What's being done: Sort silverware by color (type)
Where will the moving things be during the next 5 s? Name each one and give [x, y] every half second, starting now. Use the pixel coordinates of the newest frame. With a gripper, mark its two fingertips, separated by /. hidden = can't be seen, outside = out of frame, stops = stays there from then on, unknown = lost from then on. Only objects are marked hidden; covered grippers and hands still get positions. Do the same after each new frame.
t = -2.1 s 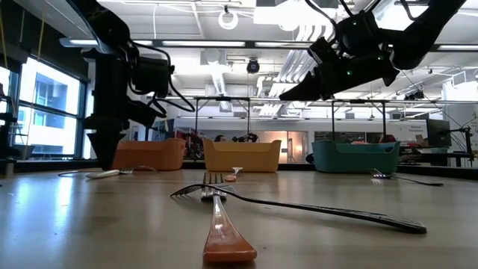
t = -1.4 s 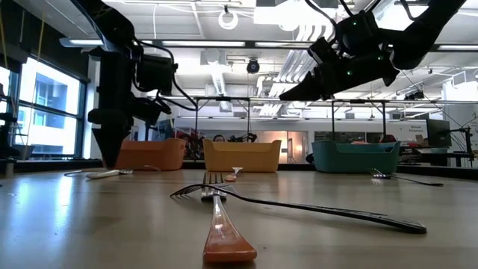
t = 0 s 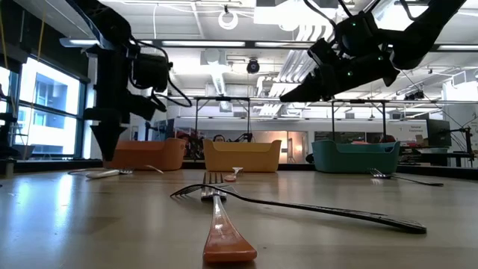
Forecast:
orange-handled fork: [115, 170] [115, 170] [117, 169] [118, 162] [114, 143] [144, 119] [202, 101] [243, 97] [280, 98] [299, 83] [304, 76]
robot's left gripper: [109, 161]/[109, 161] [107, 157]/[105, 158] [107, 176]/[104, 177] [102, 170]/[102, 170] [110, 145]/[110, 145] [135, 124]/[135, 124] [204, 105]/[204, 105] [239, 102]/[239, 102] [281, 102]/[281, 102] [302, 90]/[302, 90] [304, 80]/[304, 80]
robot's right gripper: [280, 100]/[280, 100] [280, 100]/[280, 100] [280, 100]/[280, 100] [293, 118]/[293, 118] [313, 137]/[313, 137] [350, 135]/[351, 135] [366, 144]/[366, 144] [369, 145]/[369, 145] [369, 145]/[369, 145] [366, 132]/[366, 132] [332, 83]/[332, 83]

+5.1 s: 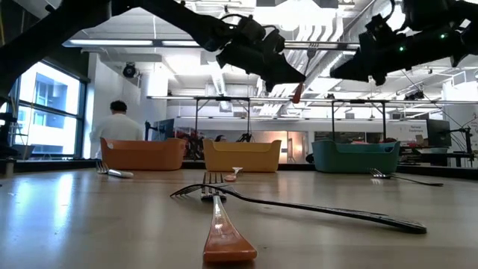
orange-handled fork: [305, 75] [310, 73] [310, 77] [320, 87] [341, 115] [354, 141] [357, 152] hidden hidden hidden hidden
robot's left gripper: [305, 79]/[305, 79] [313, 75]/[313, 75] [313, 77]/[313, 77] [292, 102]/[292, 100] [294, 101]/[294, 101] [286, 115]/[286, 115] [243, 100]/[243, 100] [186, 109]/[186, 109] [159, 123]/[159, 123] [149, 136]/[149, 136] [140, 146]/[140, 146]
robot's right gripper: [329, 74]/[330, 74] [316, 55]/[319, 60] [310, 59]/[311, 59] [307, 68]/[307, 68] [329, 108]/[329, 108] [338, 143]/[338, 143] [338, 150]/[338, 148] [322, 130]/[323, 129] [294, 106]/[295, 107] [259, 107]/[263, 119] [239, 178]/[253, 178]

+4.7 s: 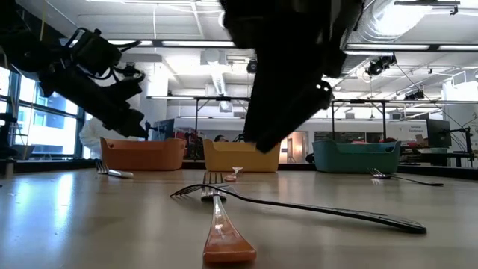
orange-handled fork: [222, 220] [222, 220] [222, 220] [206, 221] [203, 221] [207, 221] stops
black metal fork: [299, 207] [300, 207] [299, 206] [295, 209] [290, 205] [296, 202] [291, 200] [282, 197] [270, 178] [257, 123] [247, 81]
robot's left gripper: [148, 136]/[148, 137] [139, 149]/[139, 149] [133, 137]/[133, 137] [126, 141]/[126, 141] [125, 142]/[125, 142] [125, 142]/[125, 142] [125, 142]/[125, 142] [125, 142]/[125, 142] [131, 141]/[131, 141] [145, 124]/[145, 124] [152, 96]/[147, 93]
robot's right gripper: [249, 142]/[261, 150] [241, 193]/[253, 191] [251, 201]/[258, 199] [250, 224]/[256, 221] [249, 206]/[250, 206] [245, 157]/[245, 157] [241, 184]/[250, 185] [249, 199]/[250, 199] [244, 174]/[244, 174] [250, 104]/[250, 104] [249, 70]/[249, 70]

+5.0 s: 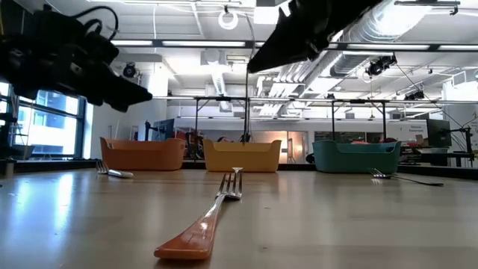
black metal fork: [247, 81] [238, 70] [237, 79] [261, 167] [300, 175] [316, 178] [316, 178] [316, 178] [313, 178] [284, 174] [251, 117]
robot's left gripper: [152, 96]/[147, 93] [181, 87]/[175, 81] [246, 80]/[246, 75] [250, 68]/[249, 67] [236, 111]/[236, 111] [222, 139]/[220, 139] [223, 140]/[221, 140] [220, 144]/[218, 144] [218, 147]/[216, 147] [206, 128]/[205, 127] [200, 128]/[198, 125]
robot's right gripper: [249, 70]/[249, 70] [239, 58]/[239, 58] [234, 46]/[234, 46] [236, 50]/[236, 50] [307, 128]/[307, 127] [324, 163]/[322, 160] [329, 176]/[326, 174] [322, 173]/[319, 172] [323, 190]/[321, 189] [301, 181]/[301, 181] [253, 129]/[253, 129]

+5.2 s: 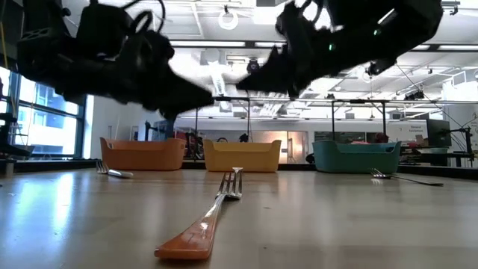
black metal fork: [238, 90] [237, 41] [237, 42] [236, 42] [232, 41] [214, 62] [170, 97] [142, 127] [137, 145] hidden hidden
robot's left gripper: [213, 103]/[210, 97] [214, 28]/[208, 15] [227, 12]/outside [225, 9]/[225, 7] [226, 16]/[226, 16] [222, 42]/[222, 41] [172, 83]/[172, 83] [161, 127]/[161, 128] [151, 143]/[151, 144] [155, 128]/[155, 128] [180, 104]/[180, 104]
robot's right gripper: [236, 88]/[236, 88] [231, 39]/[231, 39] [231, 36]/[231, 36] [231, 35]/[231, 35] [233, 52]/[235, 54] [248, 91]/[251, 91] [258, 101]/[258, 101] [259, 105]/[259, 105] [260, 105]/[260, 105] [264, 113]/[264, 113] [280, 88]/[280, 88]

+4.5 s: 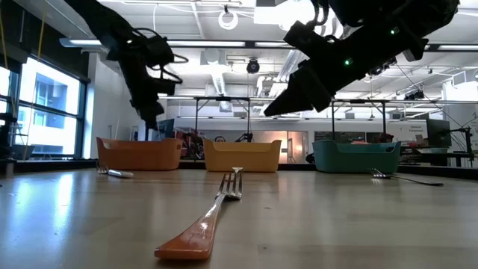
orange-handled fork: [208, 220] [208, 220] [208, 220] [208, 220] [168, 198] [238, 164] [330, 122] [348, 130] [353, 148] hidden hidden
robot's left gripper: [155, 128]/[155, 128] [180, 104]/[180, 104] [165, 100]/[165, 100] [164, 101]/[164, 101] [164, 103]/[164, 103] [163, 107]/[163, 107] [163, 108]/[163, 108] [164, 108]/[164, 108] [164, 108]/[164, 108] [165, 110]/[165, 110] [151, 112]/[151, 112]
robot's right gripper: [264, 113]/[264, 113] [280, 88]/[280, 88] [269, 116]/[263, 118] [234, 206]/[215, 197] [235, 221]/[233, 220] [273, 155]/[272, 155] [336, 119]/[336, 119] [364, 122]/[364, 122] [361, 150]/[361, 150] [358, 155]/[360, 153] [343, 126]/[346, 125]

